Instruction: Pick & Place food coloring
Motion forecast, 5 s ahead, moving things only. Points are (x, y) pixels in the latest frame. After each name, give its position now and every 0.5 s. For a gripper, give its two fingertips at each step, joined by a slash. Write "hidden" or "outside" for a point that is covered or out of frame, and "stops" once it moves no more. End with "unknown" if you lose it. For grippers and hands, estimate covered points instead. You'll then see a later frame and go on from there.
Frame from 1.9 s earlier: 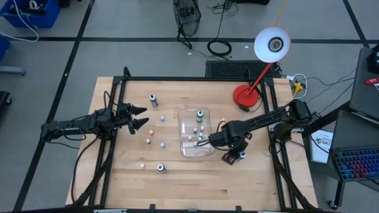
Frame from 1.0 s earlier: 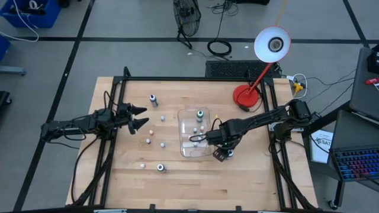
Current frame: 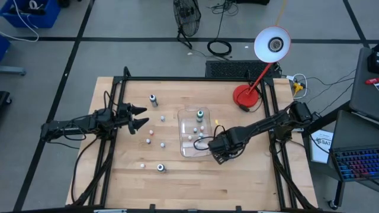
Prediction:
large blue food coloring bottle: hidden hidden (197, 134) hidden hidden hidden hidden hidden (208, 151) stops
robot's right gripper: (226, 155)/(232, 151) (227, 152)/(230, 149) (217, 138)/(220, 133) (188, 131)/(189, 124) (205, 148)/(206, 143) (208, 151)/(210, 147) (207, 152)/(208, 147) (204, 150)/(205, 145) (204, 151)/(206, 143) (205, 152)/(209, 144) (221, 134)/(225, 126)

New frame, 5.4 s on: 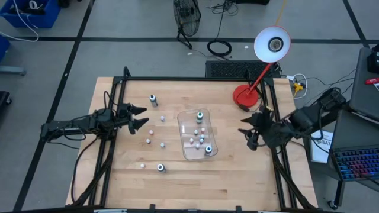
robot's left gripper: (147, 109)/(149, 118) (147, 109)/(149, 118) (147, 109)/(149, 118) (147, 109)/(149, 118) (147, 109)/(149, 118) (146, 106)/(149, 115) (143, 104)/(150, 108) (151, 105)/(159, 114) (160, 113)/(162, 125) (163, 113)/(163, 126) (164, 112)/(165, 125)
robot's right gripper: (238, 128)/(241, 120) (232, 137)/(232, 130) (237, 134)/(236, 126) stops

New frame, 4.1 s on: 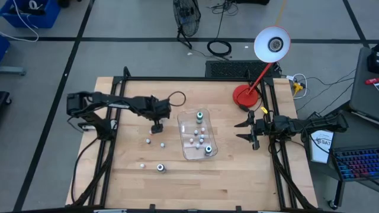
robot's left gripper: (160, 112)/(162, 125) (165, 112)/(165, 125) (164, 113)/(165, 126) (164, 115)/(164, 125) (164, 118)/(164, 122) (161, 117)/(161, 119) (176, 115)/(176, 118) (190, 130)/(189, 133) stops

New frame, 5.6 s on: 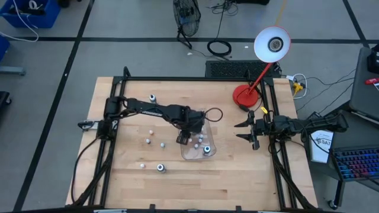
robot's left gripper: (192, 127)/(190, 133) (191, 116)/(190, 124) (153, 124)/(156, 133) (147, 123)/(153, 136) (147, 127)/(153, 138) (148, 126)/(154, 137) (150, 128)/(154, 136) (151, 129)/(153, 135) (151, 129)/(153, 134) (153, 130)/(153, 133) (167, 124)/(167, 126)

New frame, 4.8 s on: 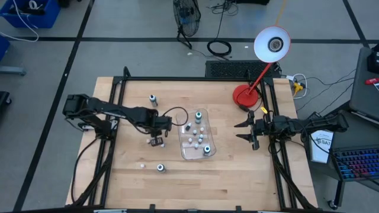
robot's left gripper: (160, 128)/(160, 130) (177, 116)/(177, 119) (189, 131)/(188, 134) (188, 130)/(188, 133) (187, 133)/(186, 135) (187, 132)/(186, 137) (183, 124)/(183, 132) (152, 127)/(157, 134) (145, 134)/(151, 143) (144, 136)/(149, 144) (147, 137)/(152, 145)

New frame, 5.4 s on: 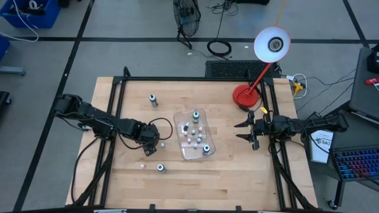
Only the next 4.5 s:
robot's left gripper: (148, 138)/(152, 145) (148, 139)/(151, 144) (148, 140)/(149, 142) (148, 140)/(150, 144) (149, 137)/(151, 145) (151, 140)/(152, 145) (151, 140)/(152, 145) (155, 140)/(155, 143) (175, 121)/(175, 125) (191, 128)/(191, 131)

